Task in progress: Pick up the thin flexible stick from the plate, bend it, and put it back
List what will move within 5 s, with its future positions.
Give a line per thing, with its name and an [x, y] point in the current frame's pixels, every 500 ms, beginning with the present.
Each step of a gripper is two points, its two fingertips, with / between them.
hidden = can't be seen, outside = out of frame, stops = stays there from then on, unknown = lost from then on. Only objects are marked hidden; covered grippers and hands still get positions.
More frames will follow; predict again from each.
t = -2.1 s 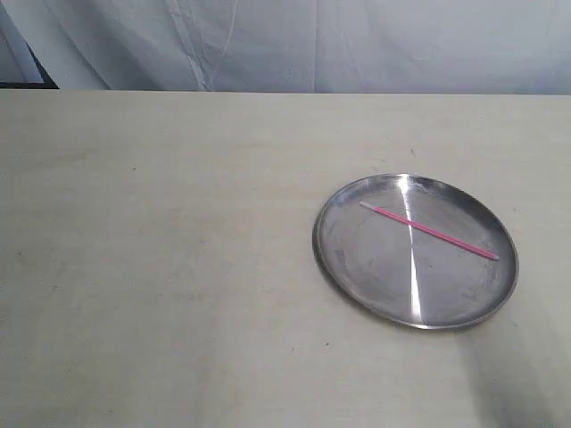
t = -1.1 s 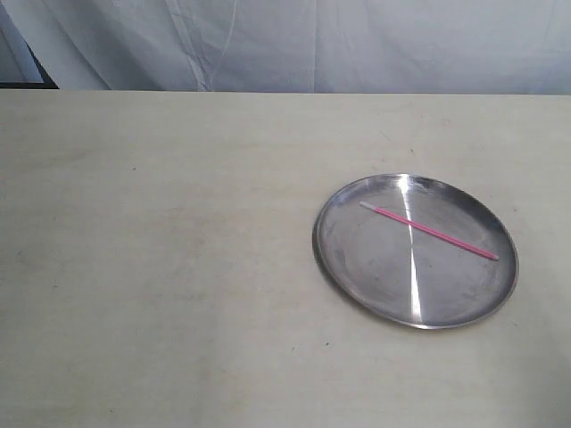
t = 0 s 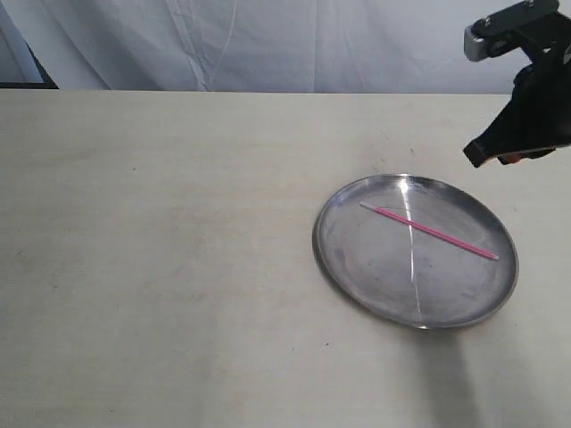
thin pink flexible stick: [429, 231] [429, 231] [431, 229] [433, 227] [416, 238] [394, 252] [396, 246] [396, 248] [395, 248] [394, 246] [382, 237]
robot's right gripper: [494, 159]/[494, 159] [453, 205]/[473, 195] [439, 245]/[467, 227] [450, 249]/[452, 248] [449, 250]/[450, 249] [433, 260]/[433, 259] [390, 286]/[420, 268] [401, 291]/[417, 281] [411, 285]/[413, 284] [412, 277]/[415, 276] [401, 263]/[404, 262]

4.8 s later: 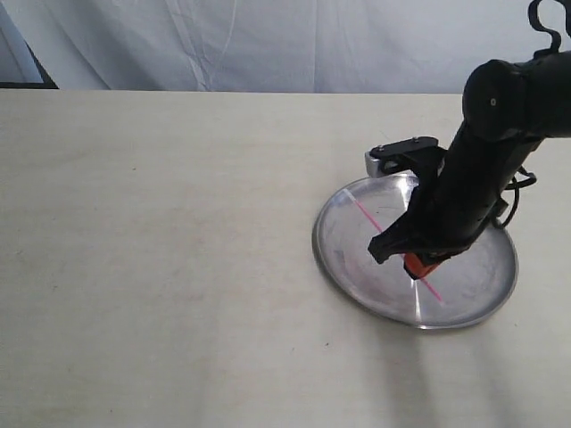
thin pink flexible stick: [393, 246] [370, 227] [313, 229] [259, 215] [231, 194] [222, 201] [207, 209] [172, 217] [148, 222] [147, 206] [147, 189]
robot's left gripper: outside outside outside [174, 137]/[174, 137] [172, 104]/[172, 103] [176, 132]/[177, 108] [172, 171]/[184, 133] [170, 164]/[180, 133] [181, 153]/[181, 152] [192, 160]/[193, 159] [194, 154]/[197, 149]
robot's right gripper: [408, 276]/[410, 275] [388, 257]/[391, 257] [335, 281]/[337, 280] [263, 260]/[265, 259] [249, 242]/[252, 241] [235, 262]/[237, 261] [217, 252]/[220, 252] [171, 273]/[174, 272] [147, 281]/[150, 280] [144, 292]/[147, 292] [154, 256]/[156, 256]

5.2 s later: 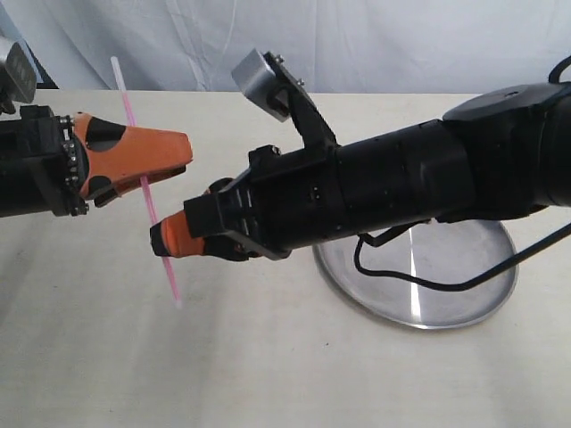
thin pink flexible stick: [146, 183] [145, 174] [145, 180] [146, 186] [145, 183] [144, 178] [143, 200] [144, 204] [146, 183] [146, 177] [140, 168]
robot's left gripper: [194, 157]/[199, 146] [198, 169]/[199, 169] [200, 178]/[200, 178] [199, 183]/[200, 183] [199, 173]/[199, 173] [199, 175]/[200, 176] [201, 198]/[201, 199] [202, 204]/[202, 204] [200, 177]/[201, 177] [198, 165]/[198, 164] [195, 160]/[195, 160]
robot's right gripper: [152, 243]/[154, 243] [142, 241]/[145, 242] [136, 245]/[138, 246] [105, 225]/[151, 239] [146, 264]/[193, 258] [120, 288]/[127, 288] [90, 311]/[95, 312] [82, 308]/[88, 308] [127, 287]/[132, 286] [152, 268]/[157, 266] [133, 294]/[168, 277]

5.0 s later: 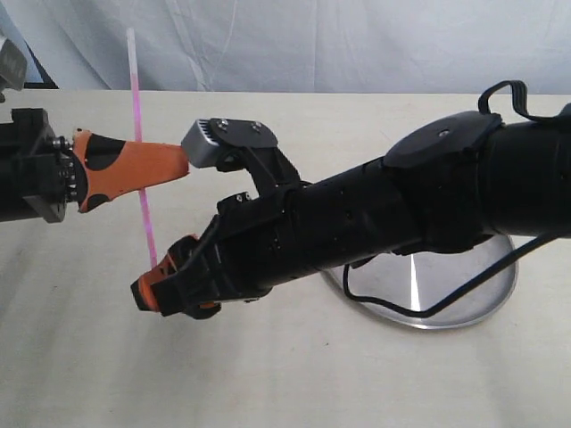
thin pink flexible stick: [140, 168] [143, 183] [147, 192] [140, 236] [137, 266] [139, 245] [187, 230] [310, 208] [404, 207] [394, 232] [398, 233]
robot's left gripper: [195, 160]/[195, 160] [197, 176]/[197, 176] [204, 180]/[205, 180] [204, 175]/[205, 175] [201, 214]/[202, 215] [203, 186]/[204, 186] [195, 171]/[209, 176] [187, 205]/[204, 214] [191, 214]/[198, 218] [191, 214]/[198, 218] [188, 209]/[194, 212]
robot's right gripper: [133, 294]/[168, 277] [106, 258]/[178, 228] [123, 271]/[125, 270] [119, 320]/[120, 319] [106, 345]/[108, 344] [112, 330]/[114, 330] [147, 293]/[149, 292] [337, 210]/[338, 210] [404, 245]/[405, 245] [383, 243]/[415, 228] [444, 207]/[446, 207]

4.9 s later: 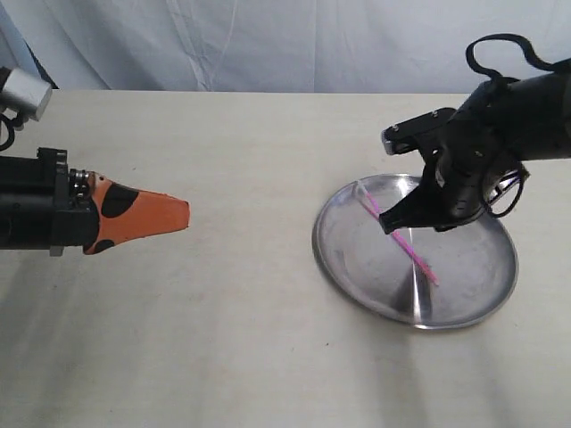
robot's left gripper: [190, 213]/[197, 217] [147, 137]/[147, 137] [101, 90]/[101, 90] [100, 90]/[100, 90] [100, 90]/[100, 90] [100, 90]/[100, 90] [37, 27]/[37, 27] outside outside outside outside
robot's right gripper: [432, 226]/[439, 223] [565, 86]/[565, 86] outside outside stops

